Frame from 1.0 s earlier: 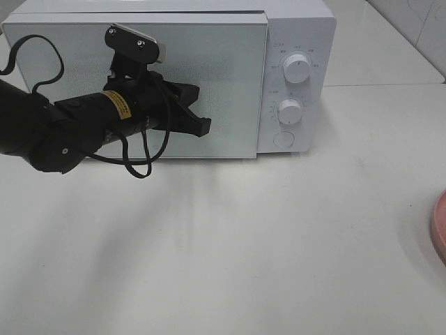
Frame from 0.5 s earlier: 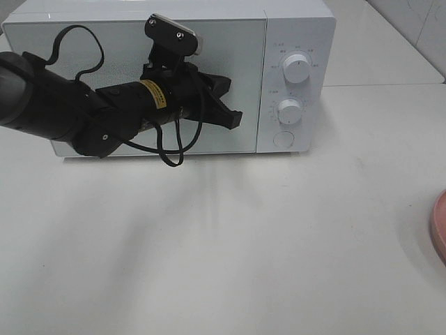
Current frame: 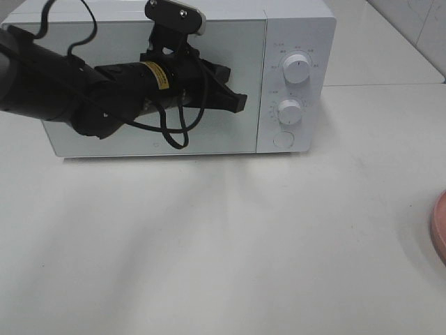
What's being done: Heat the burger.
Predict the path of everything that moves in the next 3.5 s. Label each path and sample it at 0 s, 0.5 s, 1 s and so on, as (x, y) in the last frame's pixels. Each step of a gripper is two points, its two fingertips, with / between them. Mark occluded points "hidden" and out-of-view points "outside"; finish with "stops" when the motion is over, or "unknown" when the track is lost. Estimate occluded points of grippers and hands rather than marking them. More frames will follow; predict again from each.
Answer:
black robot gripper: (244, 102)/(229, 73) (245, 142)/(239, 124) (192, 220)/(193, 186) outside outside outside outside outside

